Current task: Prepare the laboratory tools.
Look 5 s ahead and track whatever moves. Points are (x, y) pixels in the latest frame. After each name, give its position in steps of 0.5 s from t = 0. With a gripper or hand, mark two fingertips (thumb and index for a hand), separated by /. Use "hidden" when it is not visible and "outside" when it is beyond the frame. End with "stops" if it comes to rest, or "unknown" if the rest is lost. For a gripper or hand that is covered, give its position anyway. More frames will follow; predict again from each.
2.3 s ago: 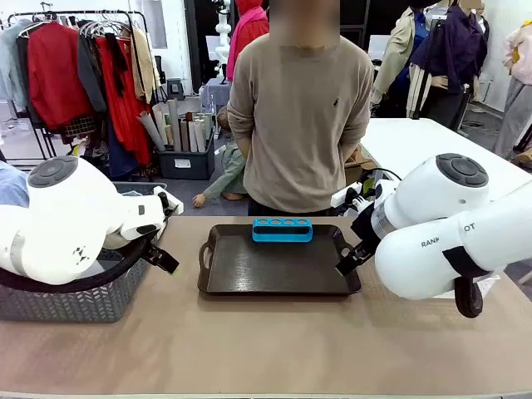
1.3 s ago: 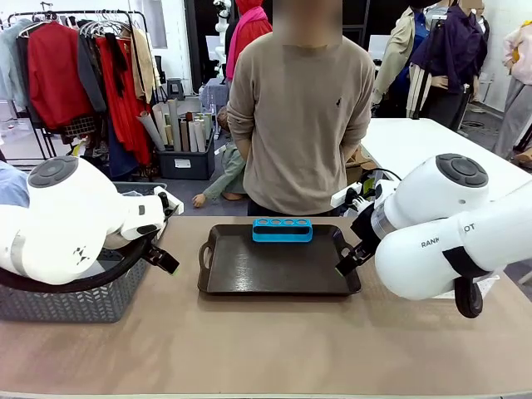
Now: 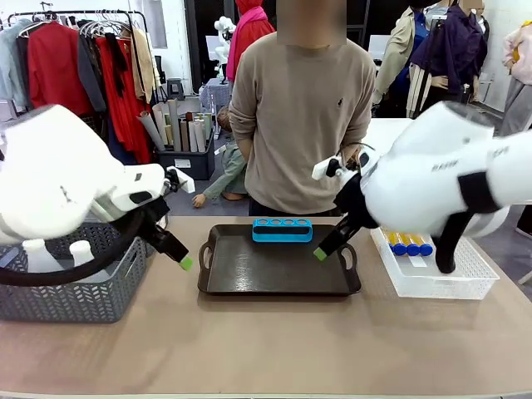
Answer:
hand on the right: outside outside outside outside (329, 215)/(331, 223) (330, 219)/(332, 227) (331, 221)/(333, 229) (332, 220)/(336, 228) (335, 218)/(340, 226) (372, 200)/(380, 206) (409, 221)/(421, 229)
robot's left gripper: (188, 266)/(166, 250) (162, 232)/(149, 214) (159, 218)/(145, 195) (165, 205)/(152, 182) (154, 141)/(137, 116) (138, 118)/(122, 96) (126, 115)/(110, 95) stops
robot's right gripper: (340, 239)/(317, 256) (354, 198)/(337, 213) (368, 178)/(351, 192) (366, 174)/(350, 189) (383, 119)/(371, 134) (405, 95)/(397, 106) (418, 98)/(410, 111) stops

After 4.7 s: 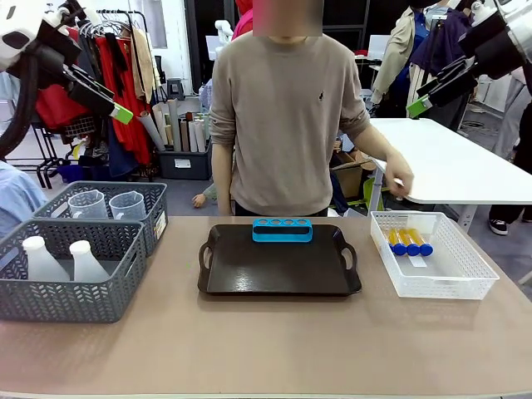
yellow test tube with blue cap: (419, 241) (419, 241) (428, 216) (332, 125) (296, 63) (287, 16) hidden hidden hidden (295, 58) (306, 182)
hand on the right: (393, 190)/(402, 197) (419, 242)/(433, 250) (427, 225)/(443, 228) (335, 119)/(345, 106) (296, 54)/(305, 37) (294, 9)/(300, 5) outside outside outside (298, 46)/(301, 34) (316, 173)/(313, 165)
robot's left gripper: (127, 118)/(112, 98) (113, 116)/(97, 94) (69, 137)/(49, 115) (80, 158)/(60, 141) (78, 158)/(58, 141) (72, 182)/(45, 168) (81, 196)/(49, 190) (81, 196)/(50, 190) (87, 206)/(56, 200) (92, 210)/(62, 206) (94, 216)/(65, 213)

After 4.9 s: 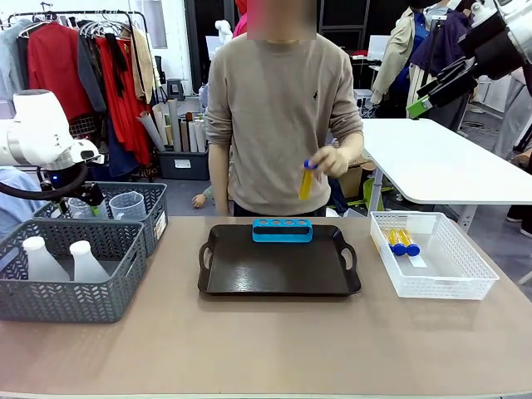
yellow test tube with blue cap: (307, 180) (305, 193) (304, 207) (303, 221) stops
yellow test tube with blue cap: (407, 242) (407, 242) (407, 242) (407, 242) (408, 242) (409, 243) (411, 242) (420, 224) (380, 153) (314, 66) (292, 13)
clear plastic measuring cup: (89, 213) (89, 212) (90, 211) (90, 210) (89, 177) (89, 143) (86, 118) (82, 114) (89, 113) (165, 109) (200, 132)
hand on the right: (314, 172)/(309, 163) (323, 177)/(326, 174) (331, 181)/(342, 185) (339, 185)/(358, 196) (370, 212)/(386, 221) (401, 238)/(414, 246) (408, 244)/(423, 253) (414, 218)/(430, 221) (378, 140)/(387, 131) (315, 53)/(319, 38) (298, 3)/(303, 0)
robot's left gripper: (94, 215)/(65, 211) (91, 219)/(63, 216) (87, 220)/(72, 218) (81, 217)/(77, 217) (79, 199)/(74, 198) (73, 150)/(69, 148) (62, 120)/(59, 118) (56, 115)/(54, 113) (63, 114)/(61, 112) (135, 107)/(135, 104) (175, 131)/(175, 129)

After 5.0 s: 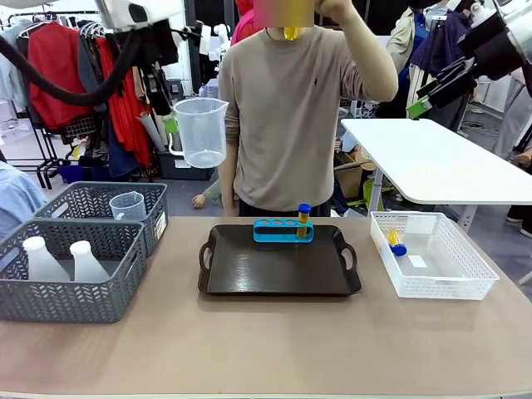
yellow test tube with blue cap: (292, 13) hidden hidden hidden hidden hidden (294, 143) (294, 197) (292, 208) (290, 219) (290, 221)
clear plastic measuring cup: (200, 132) (208, 138) (221, 148) (238, 163) (260, 187) (283, 211) (298, 227) (301, 231) (298, 224) (294, 217) (305, 232)
hand on the right: (298, 3)/(303, 0) outside outside outside outside outside (297, 131)/(292, 122) (304, 186)/(299, 182) (322, 186)/(329, 189) (340, 186)/(359, 195) (373, 213)/(390, 221)
hand on the left: (236, 221)/(233, 230) (236, 222)/(233, 231) (236, 222)/(232, 231) (236, 222)/(232, 231) (236, 221)/(233, 230) (237, 220)/(234, 230) (238, 220)/(234, 230) (236, 221)/(233, 230) (229, 222)/(226, 231) (222, 223)/(218, 233) (221, 223)/(217, 232)
robot's left gripper: (175, 131)/(175, 129) (181, 135)/(181, 133) (184, 136)/(184, 134) (217, 164)/(217, 162) (253, 198)/(254, 195) (273, 217)/(273, 214) (280, 228)/(280, 225) (280, 228)/(280, 225) (269, 212)/(269, 209) (270, 213)/(271, 210) (282, 230)/(282, 227)

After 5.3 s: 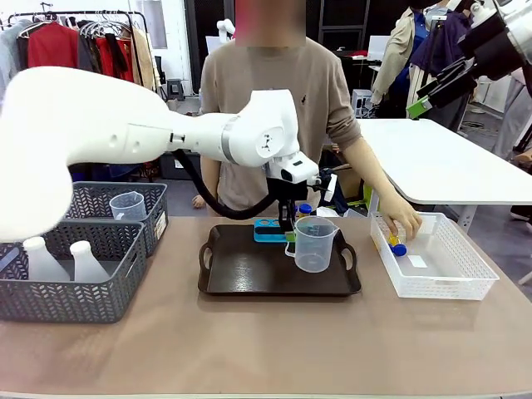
yellow test tube with blue cap: (396, 241) (398, 241) (401, 240) (405, 229) (398, 184) (366, 122) (326, 67) (297, 24) (287, 7) (285, 6) (283, 25)
hand on the right: (394, 234)/(409, 239) (395, 237)/(410, 244) (395, 241)/(412, 248) (400, 227)/(415, 233) (395, 175)/(408, 175) (366, 111)/(375, 100) (328, 56)/(334, 40) (302, 14)/(308, 7) (295, 0)/(300, 0) (294, 0)/(300, 0) (291, 19)/(295, 16)
hand on the left: (221, 223)/(218, 232) (227, 221)/(224, 231) (233, 219)/(230, 229) stops
robot's left gripper: (291, 240)/(292, 237) (294, 241)/(295, 238) (294, 245)/(296, 236) (292, 240)/(295, 222) (291, 234)/(294, 215) (290, 236)/(293, 218) (259, 199)/(261, 181) (211, 160)/(206, 142) (183, 142)/(172, 125) (192, 146)/(182, 128) (141, 134)/(122, 117)

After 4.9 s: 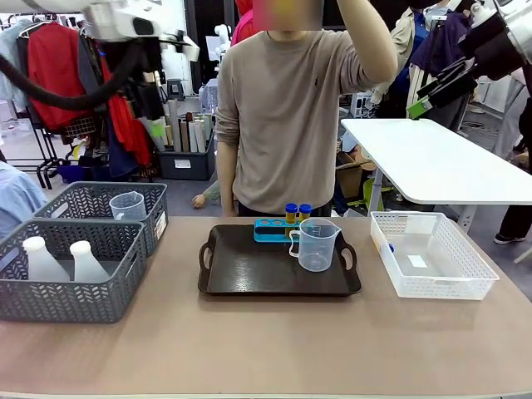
yellow test tube with blue cap: (284, 5) (280, 107) (278, 192) (278, 221) stops
yellow test tube with blue cap: (385, 240) (385, 240) (385, 240) (385, 240) (385, 240) (385, 240) (388, 233) (392, 226) (396, 219) (328, 125) (296, 64)
white conical flask: (45, 268) (45, 268) (45, 268) (45, 268) (45, 268) (45, 268) (45, 268) (45, 268) (45, 268) (46, 268) (43, 250)
hand on the right: (293, 0)/(299, 0) (283, 95)/(278, 81) (283, 183)/(275, 180) (283, 212)/(275, 210) (308, 192)/(312, 194) (333, 171)/(348, 178) (352, 187)/(368, 192) (372, 203)/(387, 207) (391, 219)/(407, 221) (330, 120)/(334, 108) (298, 52)/(298, 37)
hand on the left: (235, 221)/(232, 231) (235, 221)/(232, 231) (235, 221)/(232, 231) (234, 221)/(230, 231) (226, 223)/(222, 232) (218, 224)/(214, 234) (223, 223)/(220, 232) (229, 221)/(226, 231) (234, 219)/(231, 229) stops
robot's left gripper: (157, 134)/(140, 117) (83, 156)/(53, 144) (45, 195)/(6, 188) (39, 225)/outside (45, 222)/(7, 216) (52, 235)/(18, 229) (47, 246)/(13, 241) (45, 251)/(14, 246) (41, 252)/(24, 249) (41, 251)/(27, 248) (35, 222)/(21, 219)

